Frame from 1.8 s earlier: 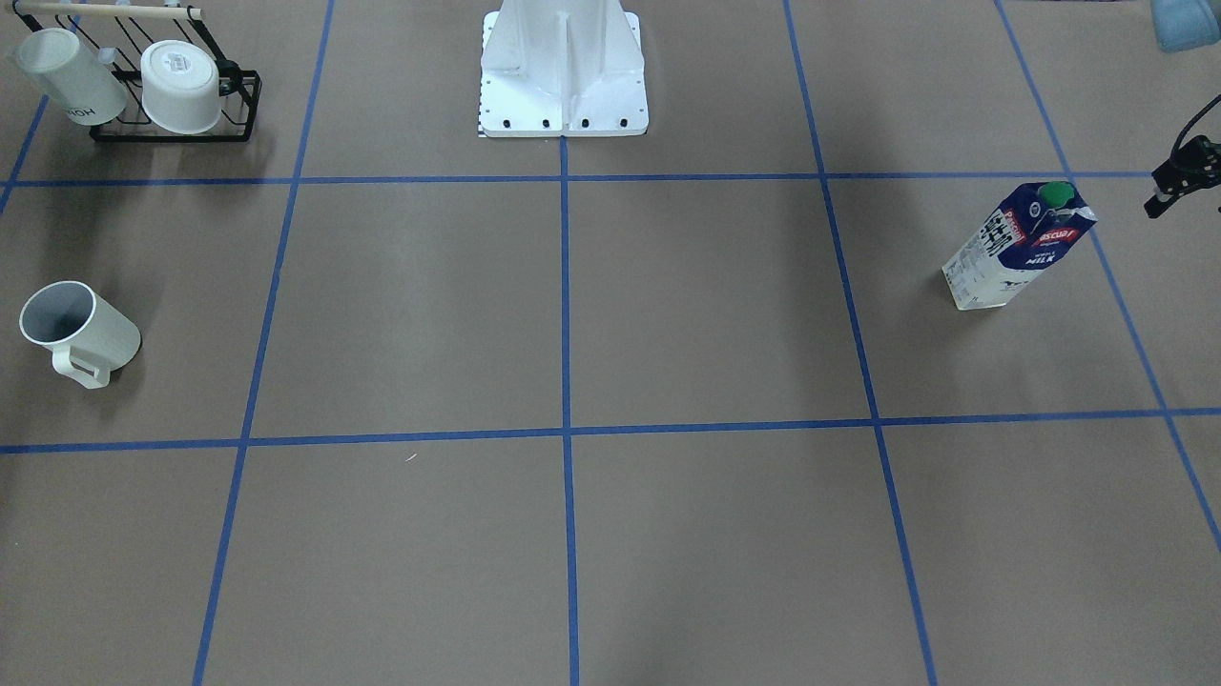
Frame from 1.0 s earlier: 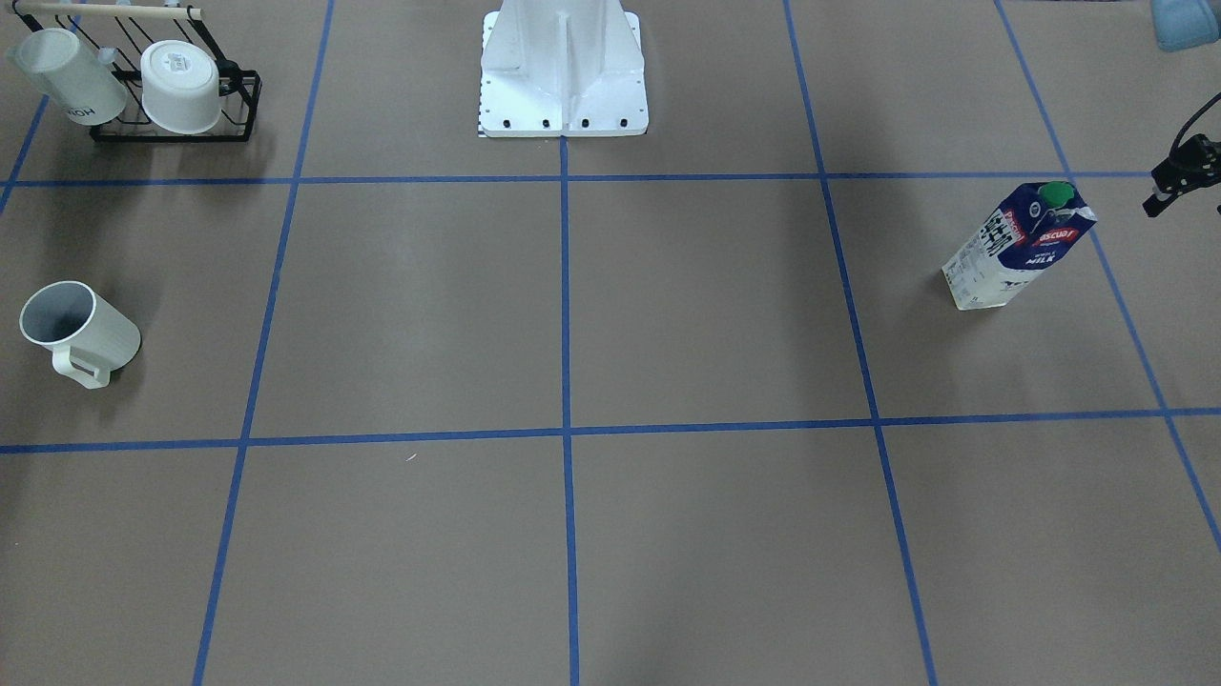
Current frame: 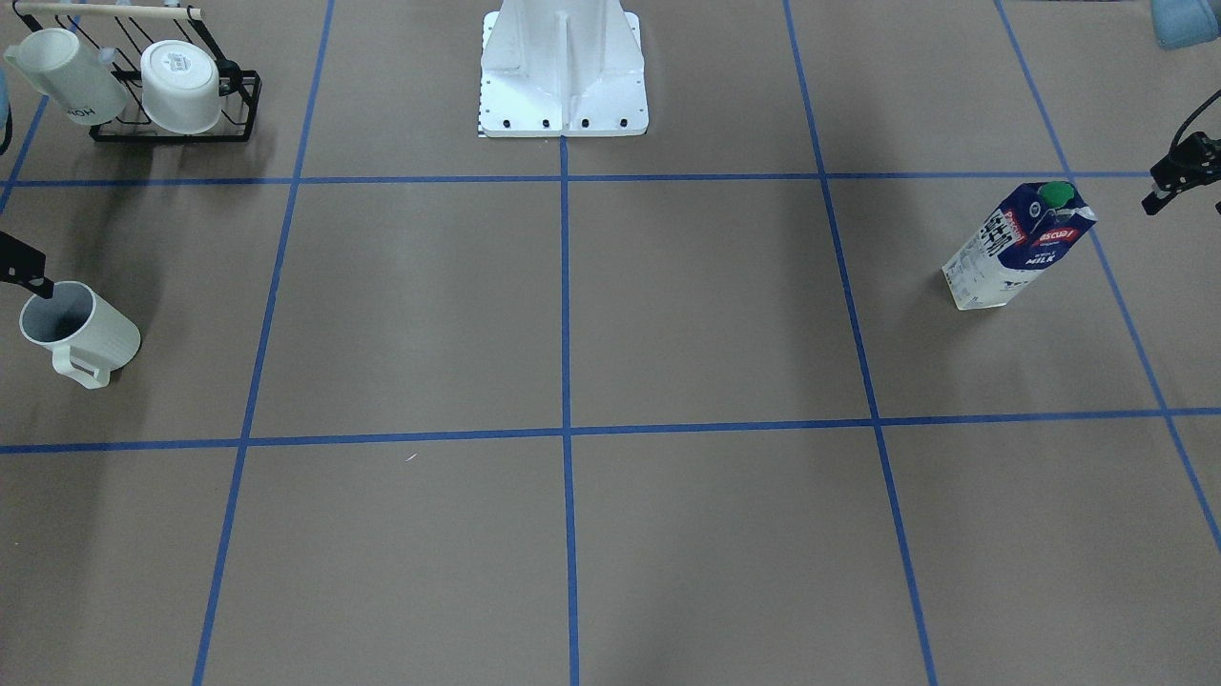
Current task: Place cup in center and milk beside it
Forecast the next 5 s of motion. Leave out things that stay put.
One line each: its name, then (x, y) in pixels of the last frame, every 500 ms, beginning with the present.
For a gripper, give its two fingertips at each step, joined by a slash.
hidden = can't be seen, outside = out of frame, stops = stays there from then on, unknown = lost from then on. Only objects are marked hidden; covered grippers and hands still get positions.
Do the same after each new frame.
white mug with grey interior: (80, 333) (169, 340) (259, 347) (348, 354) (457, 385) (563, 415) stops
robot's left gripper: (1218, 214)/(1149, 211) (1218, 213)/(1148, 209) (1216, 212)/(1147, 208) (1216, 212)/(1147, 208) (1216, 215)/(1146, 210) (1216, 215)/(1146, 210) (1186, 213)/(1119, 214) (1126, 197)/(1060, 202) (1098, 204)/(1032, 209) (1068, 221)/(1007, 225) (1047, 227)/(1012, 229)
robot's right gripper: (63, 302)/outside (81, 343)/(26, 350) (79, 346)/(76, 347) (316, 353)/(313, 353) (499, 383)/(496, 383) (535, 408)/(531, 407) (559, 403)/(528, 399) (452, 372)/(380, 366) (325, 354)/(254, 349) (306, 353)/(235, 347) (270, 348)/(199, 341)

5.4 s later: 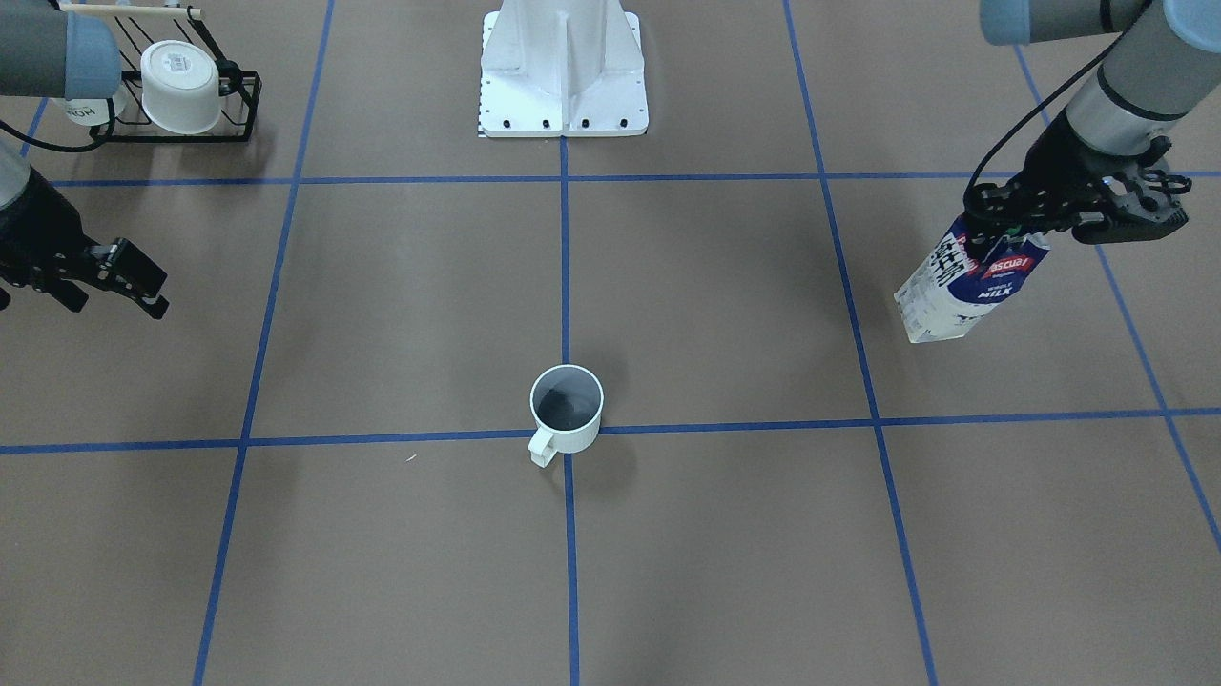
blue and white milk carton: (969, 278) (753, 290) (681, 312) (626, 335) stops
robot's left gripper: (1003, 251)/(966, 254) (784, 263)/(744, 265) (663, 306)/(625, 305) (662, 310)/(600, 307) (843, 238)/(761, 231) (1113, 216)/(1026, 206) (1194, 231)/(1114, 215) (1189, 226)/(1112, 218) (1183, 216)/(1105, 209) (1181, 212)/(1103, 205) (1178, 206)/(1098, 197)
robot's right gripper: (176, 320)/(102, 315) (92, 298)/(12, 297) (83, 296)/(2, 295) (82, 296)/(1, 296) (76, 298)/outside (42, 296)/outside (1, 273)/outside (1, 263)/outside (13, 239)/outside (16, 230)/outside (15, 229)/outside

